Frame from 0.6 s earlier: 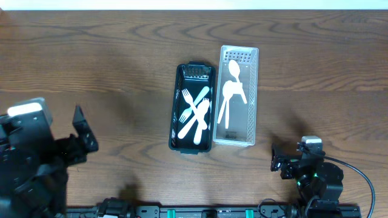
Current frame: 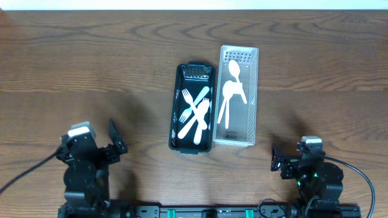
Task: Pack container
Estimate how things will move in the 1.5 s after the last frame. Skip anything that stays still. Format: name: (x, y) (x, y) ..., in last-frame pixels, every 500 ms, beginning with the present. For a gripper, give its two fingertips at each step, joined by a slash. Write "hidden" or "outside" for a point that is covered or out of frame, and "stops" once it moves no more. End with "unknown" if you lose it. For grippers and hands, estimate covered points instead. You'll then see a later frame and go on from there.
robot's left gripper: (78, 125)/(115, 117) (89, 135)/(123, 128) (94, 138)/(127, 132) (95, 138)/(127, 132)

